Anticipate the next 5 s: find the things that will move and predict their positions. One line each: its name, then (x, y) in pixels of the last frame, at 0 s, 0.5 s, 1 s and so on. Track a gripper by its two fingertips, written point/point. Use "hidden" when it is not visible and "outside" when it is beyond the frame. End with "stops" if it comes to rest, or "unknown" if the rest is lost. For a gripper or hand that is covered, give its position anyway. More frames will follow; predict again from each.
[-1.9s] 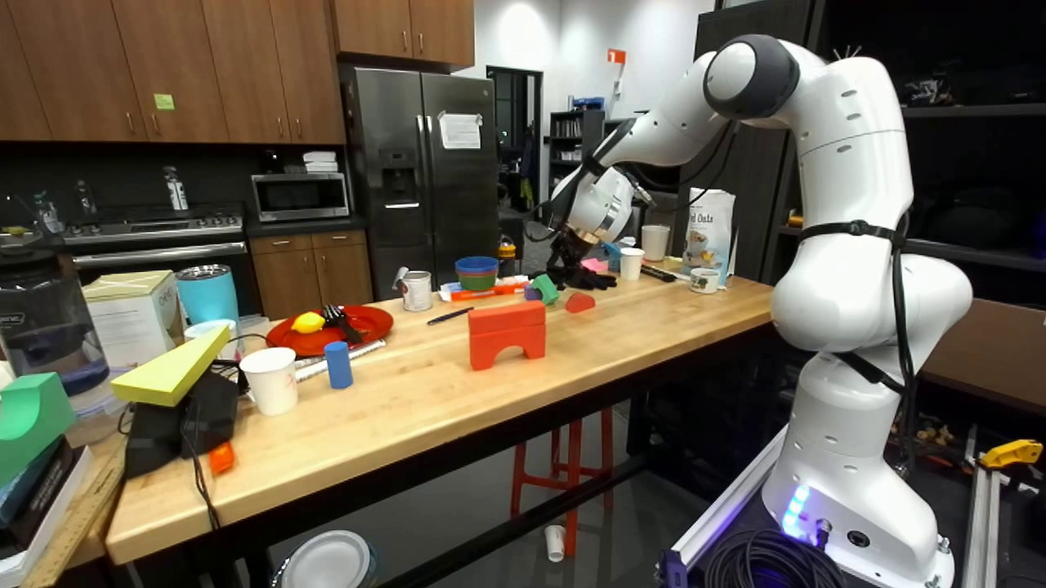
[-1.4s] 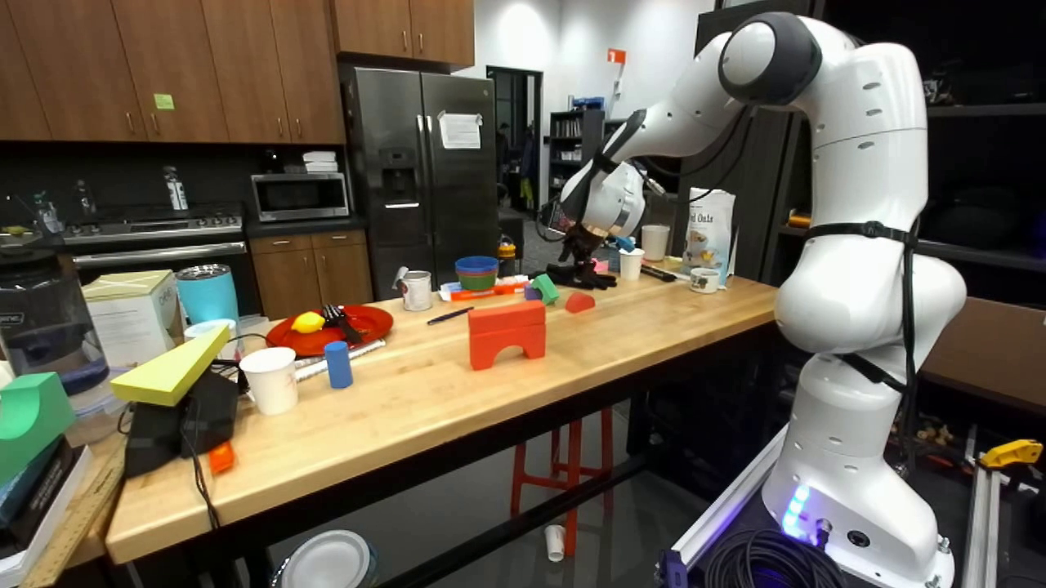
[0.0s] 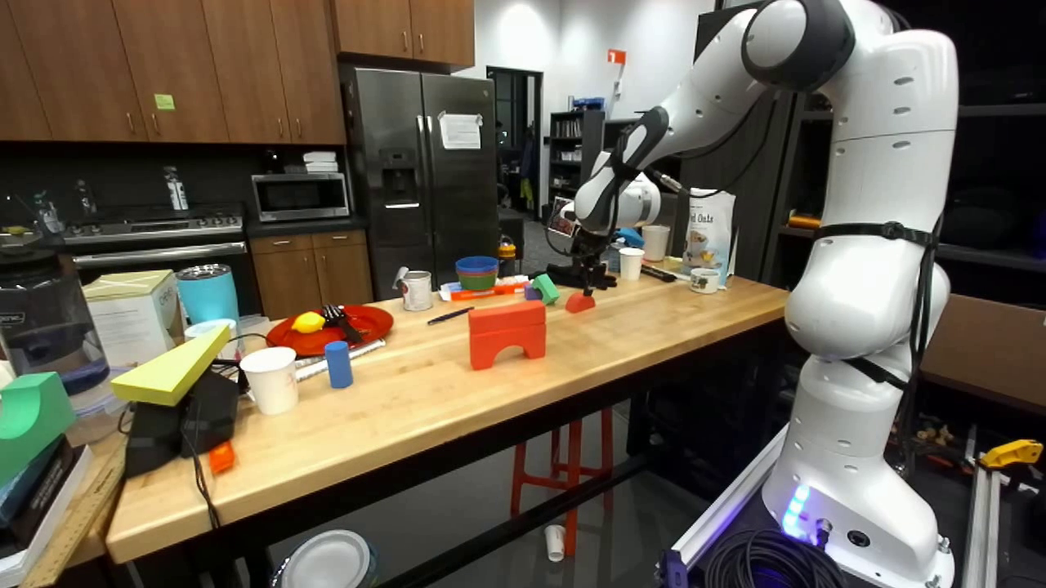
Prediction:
gripper: (574, 276)/(586, 295) (562, 275)/(574, 296) (562, 273)/(575, 295) (555, 262)/(570, 283) (555, 274)/(571, 293) (555, 284)/(572, 302) (555, 294)/(573, 308) (555, 284)/(573, 300) (566, 248)/(588, 263) (580, 275)/(603, 283) (586, 277)/(607, 286)

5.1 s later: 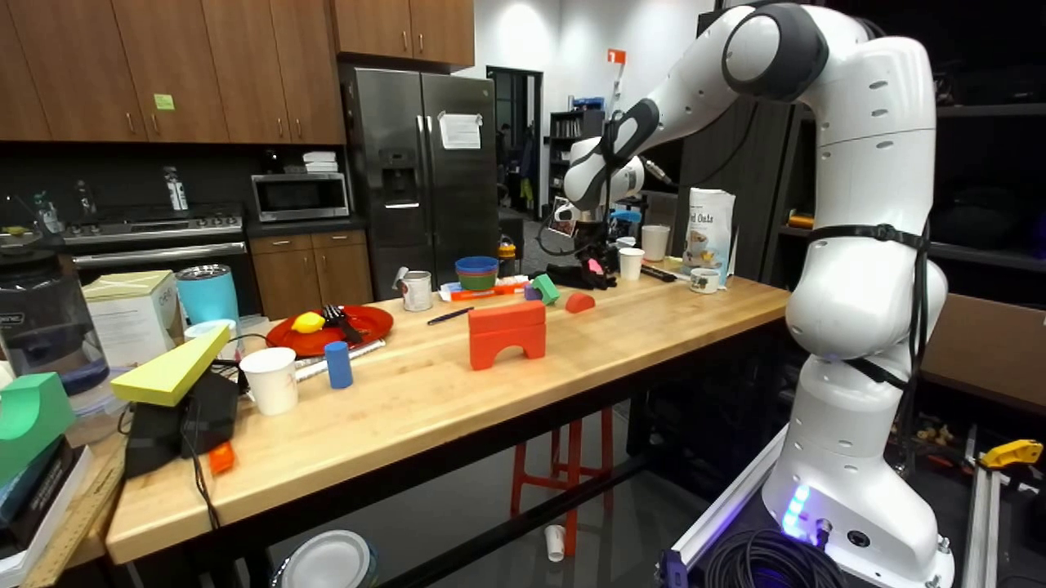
red half-round block: (580, 302) (580, 302) (580, 302) (580, 302) (581, 303) (580, 303) (579, 287) (583, 253) (578, 252) (573, 255) (570, 261)
gripper: (588, 277)/(608, 286) (581, 281)/(601, 292) (575, 287)/(594, 300) (569, 292)/(587, 305) (571, 298)/(581, 306) (571, 300)/(579, 306) (568, 284)/(576, 290) (572, 247)/(580, 254) (566, 231)/(575, 240) (562, 249)/(570, 259) (560, 253)/(567, 264)

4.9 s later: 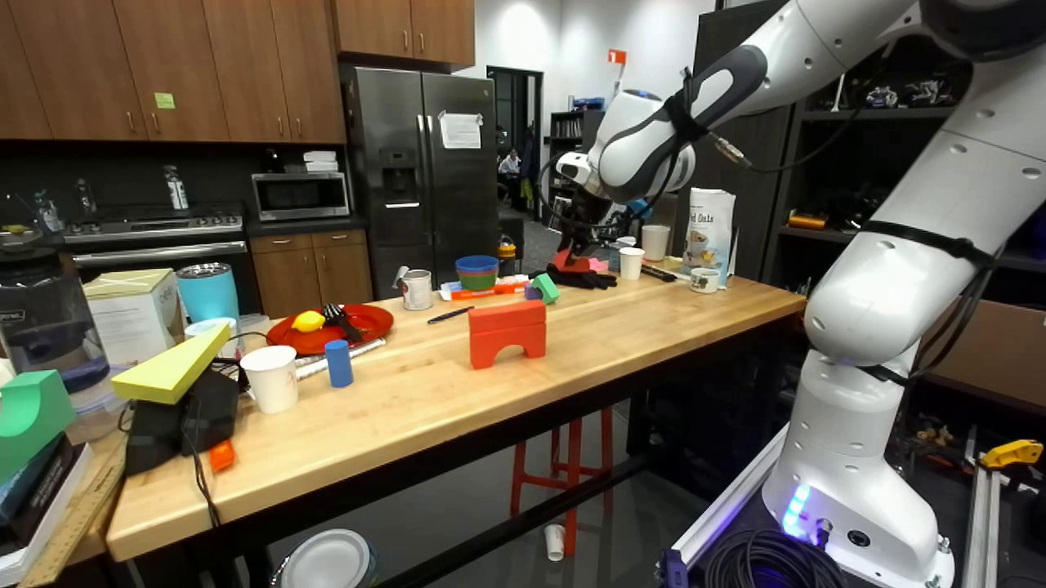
red half-round block: (570, 263) (569, 246) (569, 245) (569, 245) (561, 238) (548, 228) (536, 218) (524, 220) (512, 226) (503, 228) (496, 229)
gripper: (561, 254)/(567, 265) (558, 240)/(565, 251) (558, 238)/(565, 249) (558, 238)/(565, 249) (558, 238)/(565, 249) (556, 237)/(563, 248) (532, 210)/(539, 222) (498, 218)/(507, 230) (496, 223)/(507, 232) (494, 217)/(506, 224) (483, 223)/(496, 229)

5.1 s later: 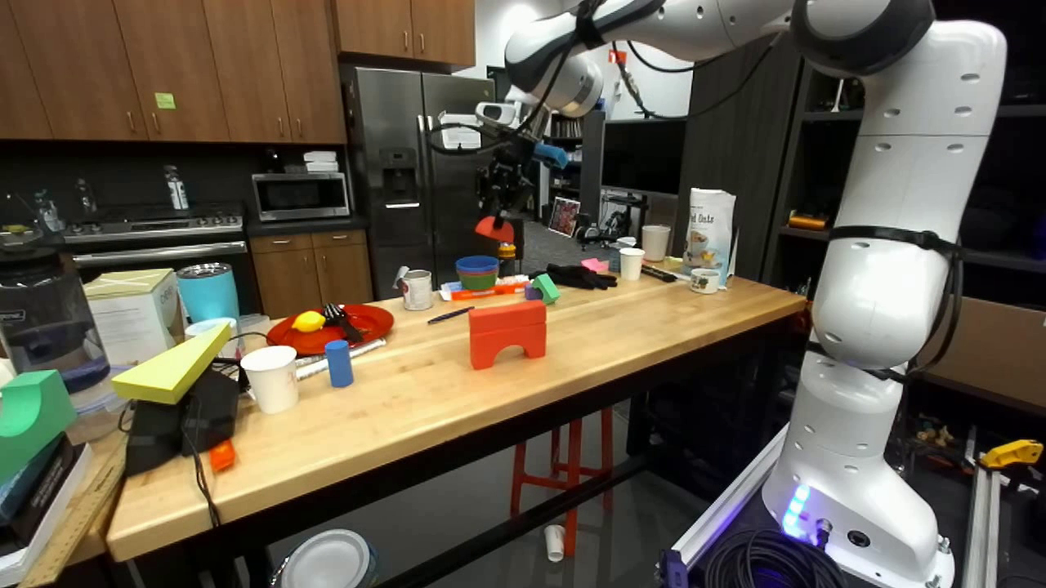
red half-round block: (495, 229) (494, 219) (494, 227) (494, 243) (494, 260) (496, 276) (503, 283) (506, 286) stops
gripper: (482, 223)/(496, 229) (482, 215)/(496, 219) (481, 220)/(494, 223) (484, 234)/(496, 234) (481, 254)/(492, 253) (482, 274)/(490, 272) (488, 281)/(494, 279) (493, 284)/(497, 282) stops

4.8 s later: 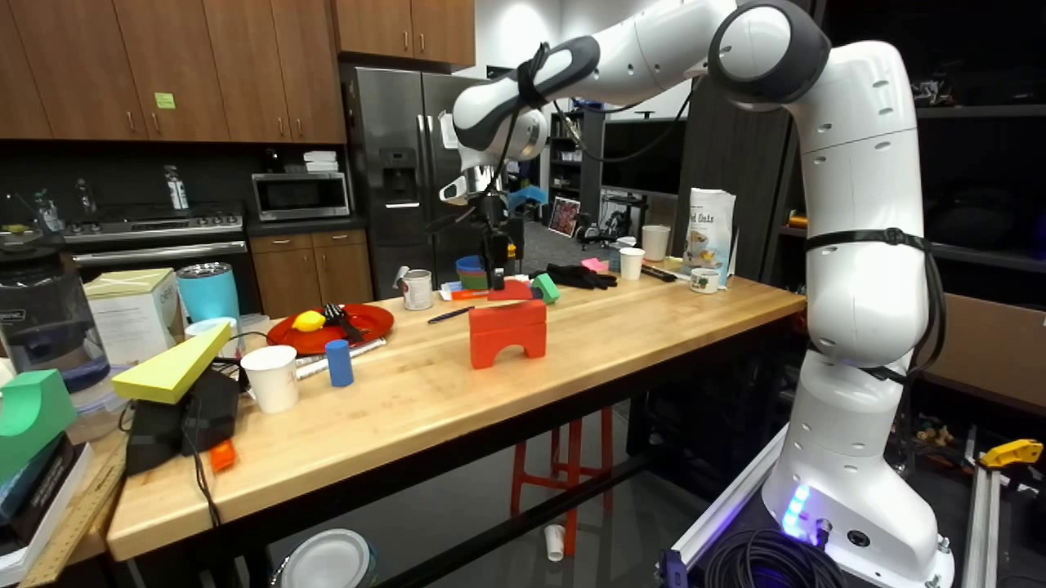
red half-round block: (510, 291) (510, 295) (518, 363) hidden hidden hidden hidden hidden hidden hidden hidden
gripper: (494, 291)/(500, 290) (494, 290)/(500, 289) (493, 289)/(502, 287) (491, 286)/(504, 283) (491, 287)/(503, 284) (483, 274)/(497, 273) (480, 265)/(494, 269) (474, 271)/(495, 285) (467, 294)/(495, 319) (464, 319)/(495, 351) (459, 336)/(496, 370)

